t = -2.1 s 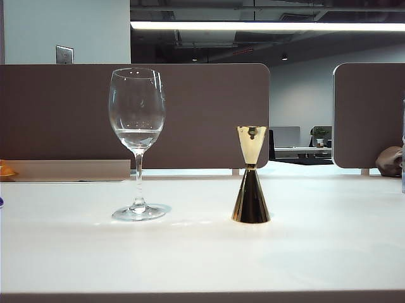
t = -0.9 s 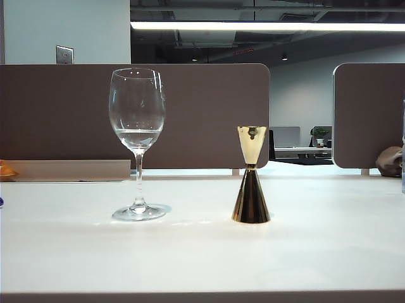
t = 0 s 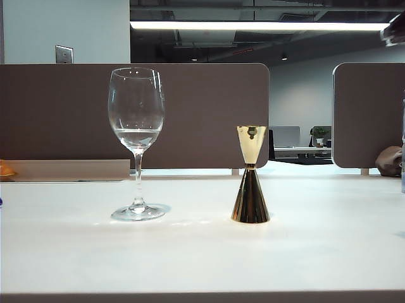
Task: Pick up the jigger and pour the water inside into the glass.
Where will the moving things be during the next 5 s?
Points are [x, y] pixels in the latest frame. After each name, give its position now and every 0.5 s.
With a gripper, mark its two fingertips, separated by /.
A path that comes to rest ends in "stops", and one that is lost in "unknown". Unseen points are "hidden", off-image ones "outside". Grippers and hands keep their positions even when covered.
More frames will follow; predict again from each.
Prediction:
gold metal jigger: [251, 175] [251, 175] [251, 175] [251, 175] [251, 175] [253, 175] [254, 174] [252, 165] [245, 137] [236, 70] [227, 44]
robot's right gripper: [380, 33]/[387, 38] [274, 114]/[295, 122] [245, 155]/[273, 159] [235, 165]/[262, 167] [234, 171]/[260, 172] [240, 171]/[254, 172] [243, 171]/[256, 172] [244, 168]/[253, 168] [236, 134]/[242, 134] [223, 60]/[229, 60] [220, 35]/[226, 35]

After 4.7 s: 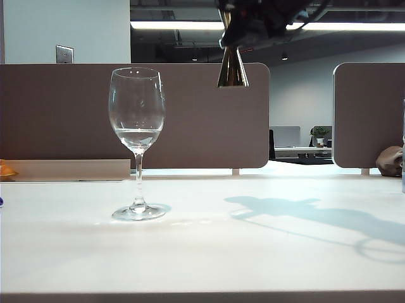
gold metal jigger: [233, 47] [224, 42] [217, 52] [210, 64] [196, 64] [184, 66] [182, 71] [183, 72] [187, 71] [192, 68] [193, 65]
robot's right gripper: [221, 43]/[227, 44] [215, 35]/[220, 36] [208, 54]/[214, 54] [196, 61]/[201, 60] [186, 58]/[192, 57] [170, 70]/[175, 68] [171, 70]/[176, 67] [172, 69]/[176, 66] [179, 71]/[183, 67] [183, 72]/[185, 67] [185, 71]/[186, 66]

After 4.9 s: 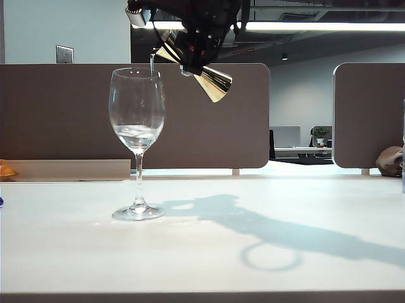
gold metal jigger: [194, 66] [189, 60] [185, 50] [181, 35] [177, 27] [184, 23] [223, 34] [262, 59] [254, 115] [245, 159] [243, 171]
robot's right gripper: [184, 71]/[186, 66] [180, 63]/[181, 57] [178, 59]/[178, 53] [171, 41]/[171, 34] [171, 39]/[170, 32] [176, 30]/[176, 24] [217, 25]/[223, 21] [254, 66]/[260, 64] [246, 117]/[253, 117] [237, 158]/[243, 158] [234, 166]/[241, 166]

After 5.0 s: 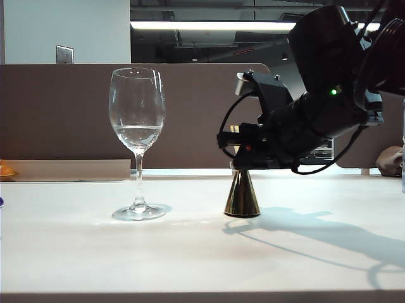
robot's right gripper: [234, 166]/[240, 166] [231, 168]/[242, 169] [222, 171]/[253, 170] [292, 104]/[304, 104] [370, 128]/[373, 129] [379, 185]/[382, 185] [379, 185]/[382, 186] outside outside outside outside

